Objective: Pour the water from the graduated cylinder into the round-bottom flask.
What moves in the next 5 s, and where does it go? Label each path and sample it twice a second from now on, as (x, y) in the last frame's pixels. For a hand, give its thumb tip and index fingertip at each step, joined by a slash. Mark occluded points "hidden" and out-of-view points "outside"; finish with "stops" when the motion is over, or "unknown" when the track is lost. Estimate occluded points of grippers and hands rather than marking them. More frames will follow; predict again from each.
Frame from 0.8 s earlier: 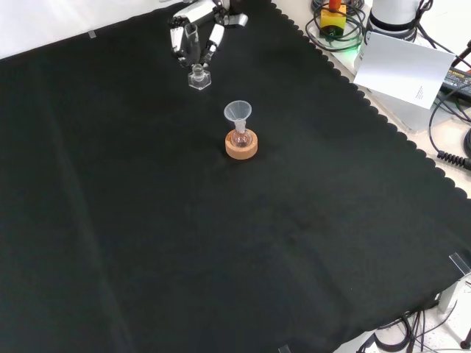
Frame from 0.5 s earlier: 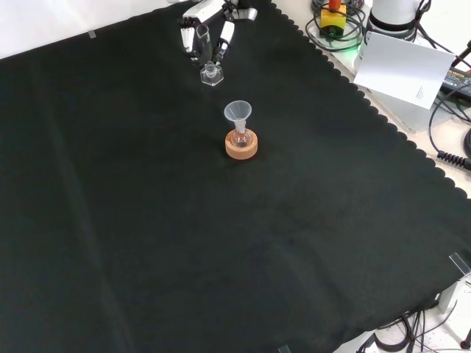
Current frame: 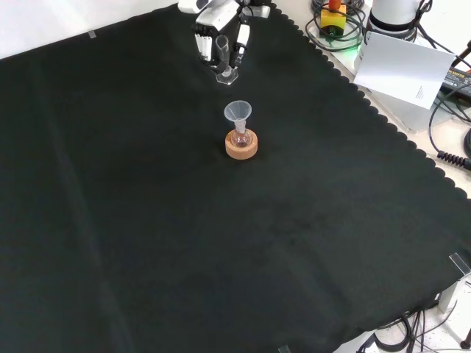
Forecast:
clear graduated cylinder: (224, 60) (233, 65) (237, 72) (235, 75) (234, 75) (235, 76) (236, 76) (238, 76) stops
white five-fingered robot hand: (235, 63)/(216, 65) (244, 68)/(226, 71) (247, 75)/(230, 77) (245, 77)/(228, 79) (243, 76)/(227, 79) (244, 77)/(228, 80) (245, 77)/(230, 81) (247, 76)/(231, 80) (248, 75)/(233, 80) stops

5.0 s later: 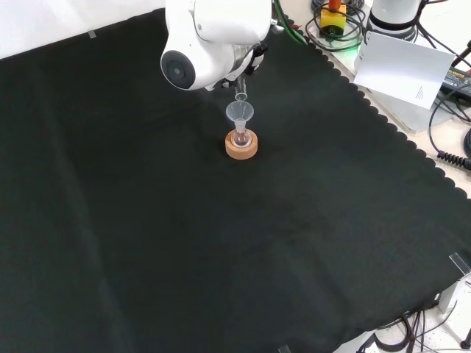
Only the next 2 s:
clear graduated cylinder: (240, 74) (241, 76) (241, 75) (240, 71) (237, 62)
white five-fingered robot hand: (249, 71)/(233, 78) (249, 72)/(234, 79) (249, 72)/(234, 78) (249, 69)/(233, 74) (246, 62)/(229, 64)

